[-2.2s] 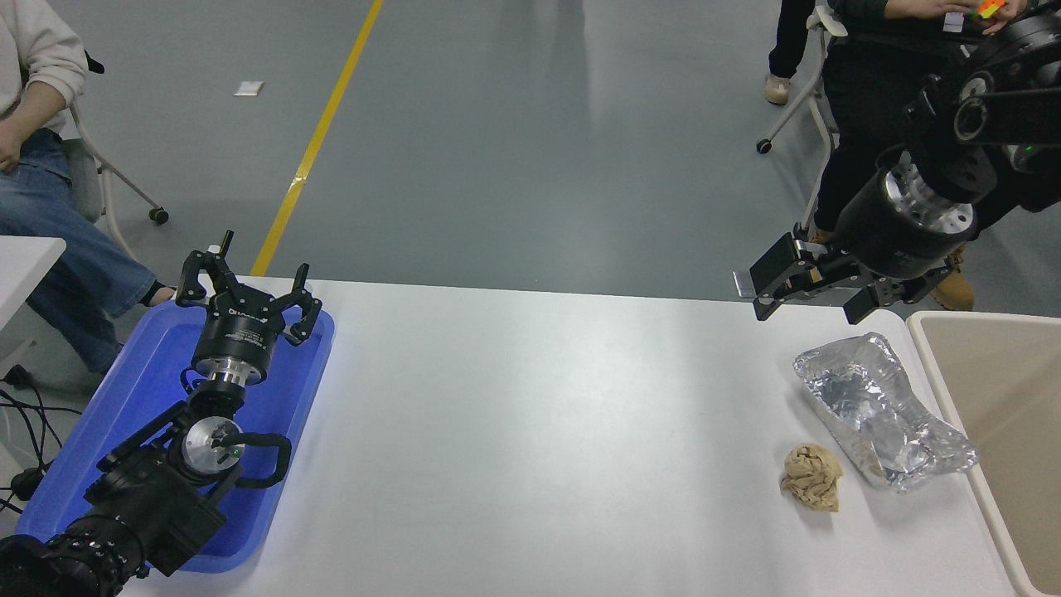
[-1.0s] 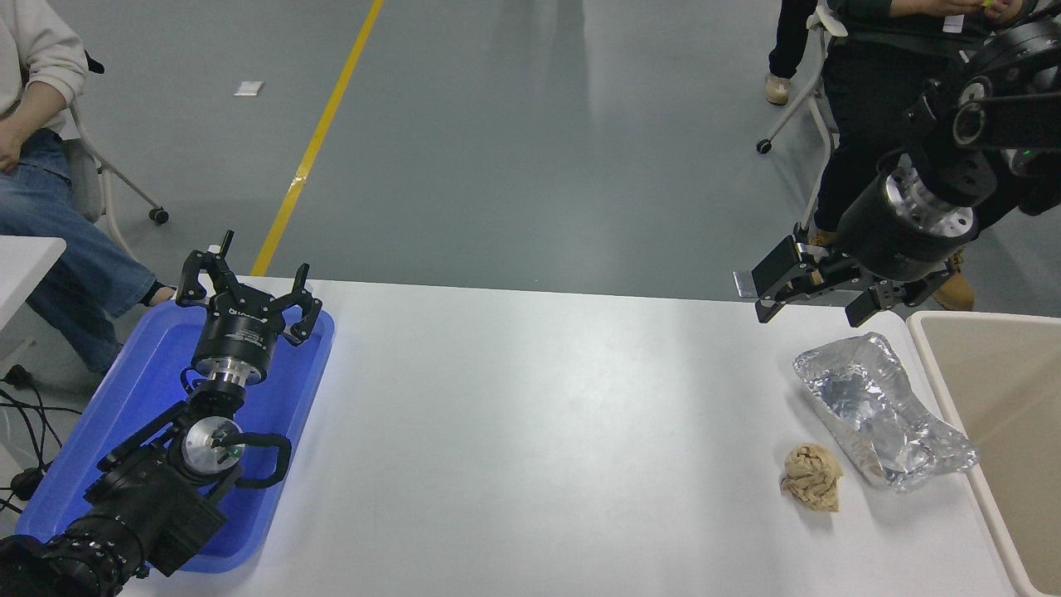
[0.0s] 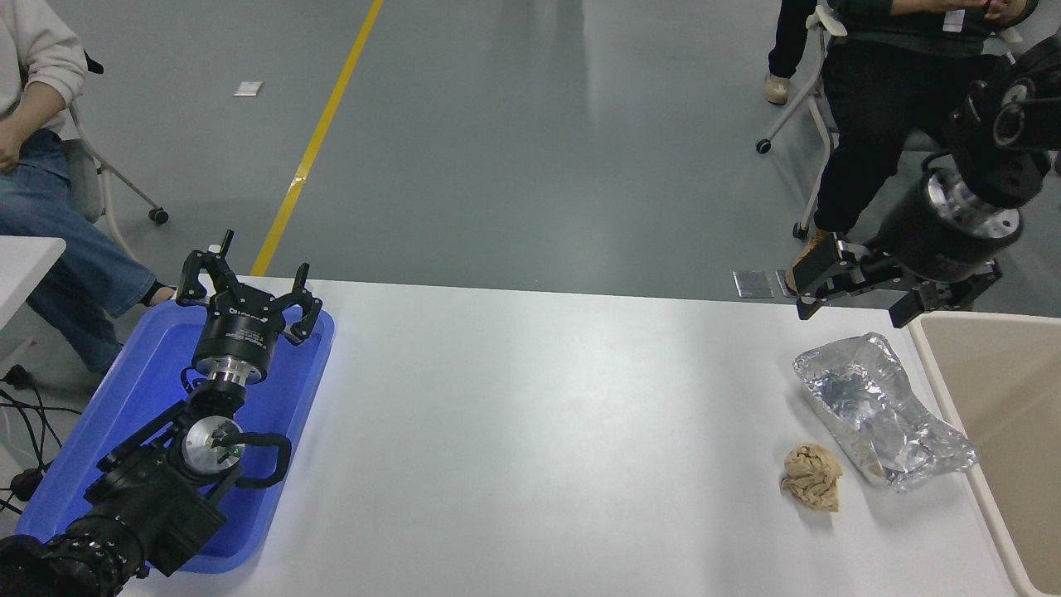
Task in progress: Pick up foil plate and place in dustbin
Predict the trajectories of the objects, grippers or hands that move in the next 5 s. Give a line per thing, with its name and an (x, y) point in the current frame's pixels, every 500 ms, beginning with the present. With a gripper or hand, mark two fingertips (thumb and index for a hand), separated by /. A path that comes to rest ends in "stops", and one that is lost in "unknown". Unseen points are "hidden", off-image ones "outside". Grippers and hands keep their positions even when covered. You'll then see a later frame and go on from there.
left hand: (968, 0)/(980, 3) (970, 2)/(982, 9) (965, 2)/(977, 10) (963, 3)/(976, 12) (968, 2)/(980, 10) (965, 0)/(975, 7) (965, 5)/(975, 18) (962, 3)/(973, 16) (957, 6)/(969, 23) (966, 3)/(977, 13) (968, 0)/(980, 7)
robot's right gripper: (807, 310)/(893, 318) (852, 290)/(937, 299) (882, 297)/(964, 291) (900, 321)/(979, 308) (903, 366)/(974, 346) (886, 394)/(953, 376) (886, 403)/(946, 390) (889, 406)/(942, 394) (908, 408)/(916, 406) (912, 410)/(912, 410) (920, 394)/(920, 394)

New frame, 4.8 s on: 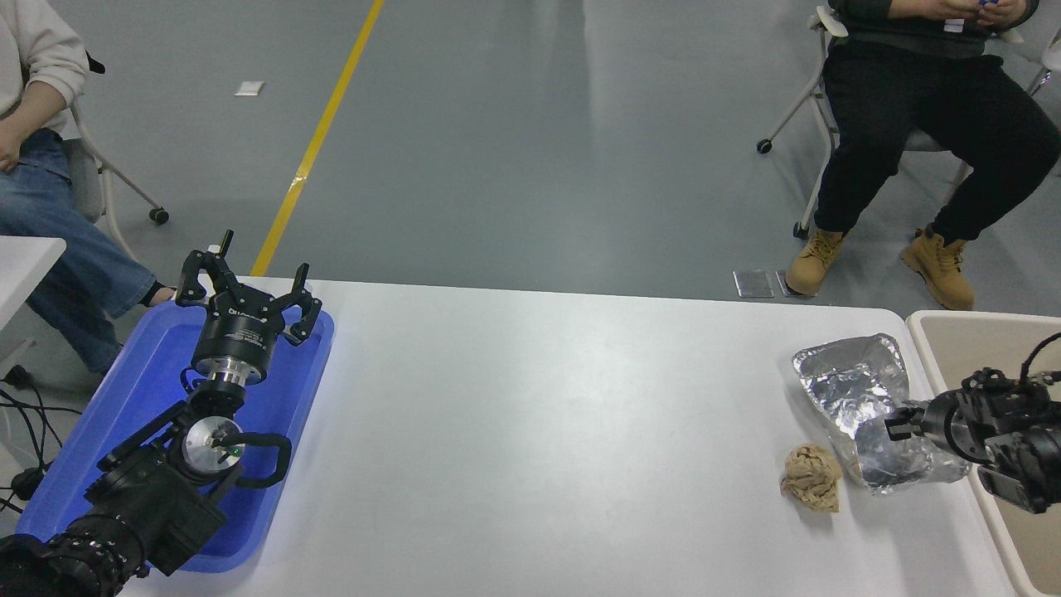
crumpled foil plate: (875, 413) (911, 374) (954, 316) (955, 252) (960, 222) (971, 227) (1032, 266) (1059, 313) (1059, 379) (1059, 418) hidden
robot's right gripper: (912, 406)/(912, 406) (949, 369)/(949, 369) (997, 318)/(997, 318) (1011, 254)/(1011, 254) (1017, 212)/(1017, 212) (1026, 217)/(1026, 217) outside outside outside outside outside

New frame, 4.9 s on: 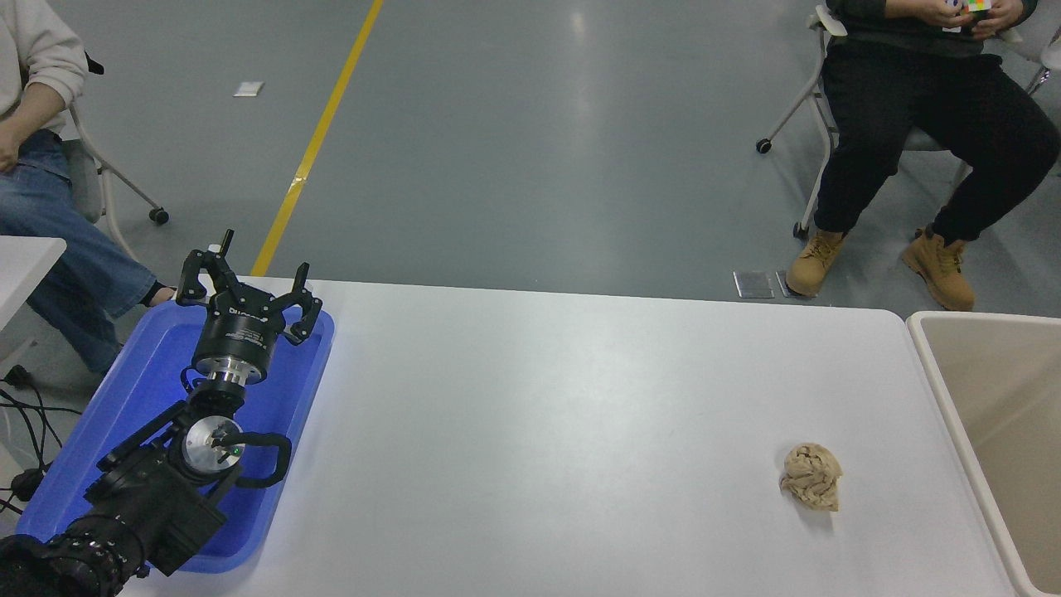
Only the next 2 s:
robot's right gripper: outside (1043, 237)/outside (862, 150)/(938, 160) (792, 209)/(871, 215) (777, 254)/(858, 260)

